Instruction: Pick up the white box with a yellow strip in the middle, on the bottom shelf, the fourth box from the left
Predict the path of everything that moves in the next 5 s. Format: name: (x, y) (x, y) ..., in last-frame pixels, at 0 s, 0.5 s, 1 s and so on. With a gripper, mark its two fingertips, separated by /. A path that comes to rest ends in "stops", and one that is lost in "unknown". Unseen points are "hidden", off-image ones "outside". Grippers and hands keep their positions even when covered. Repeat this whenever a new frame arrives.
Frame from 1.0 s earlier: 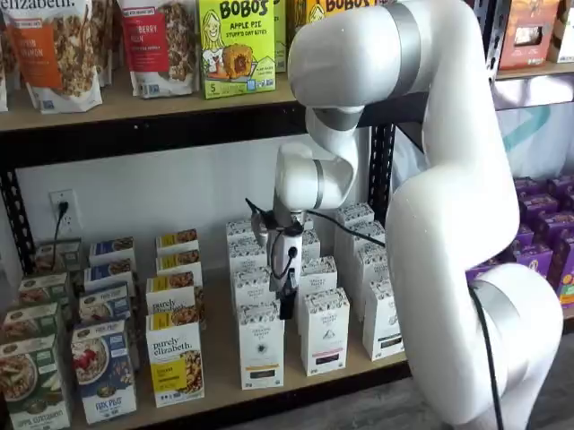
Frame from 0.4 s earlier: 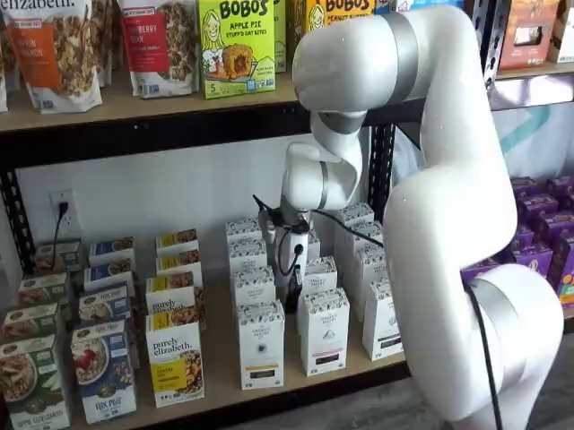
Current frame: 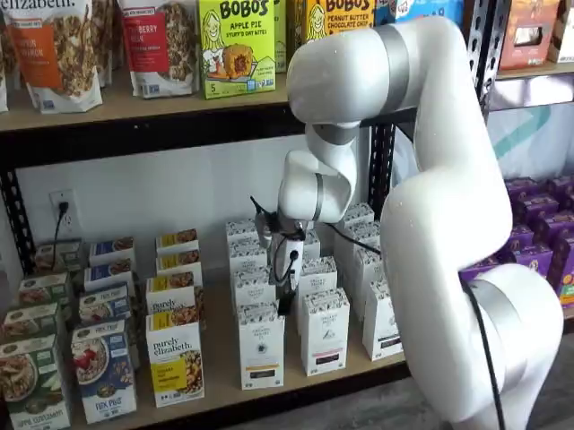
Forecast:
gripper: (284, 310)/(275, 284) (281, 312)/(273, 286) (278, 314)/(270, 289) (278, 316)/(270, 292) (279, 320)/(271, 297) (278, 326)/(270, 302) (277, 331)/(269, 307) (276, 331)/(270, 311) stops

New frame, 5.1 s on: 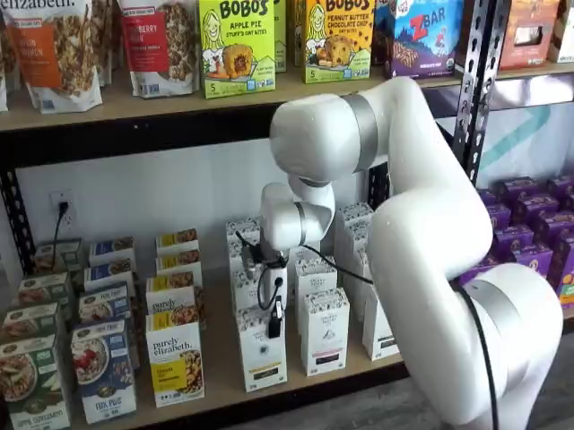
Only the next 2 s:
white box with yellow strip: (262, 348) (265, 353) (268, 357) (272, 361) (276, 366)
gripper: (274, 330)/(269, 315) (276, 330)/(272, 316) (282, 336)/(277, 321) (286, 344)/(280, 328) (291, 347)/(284, 332)

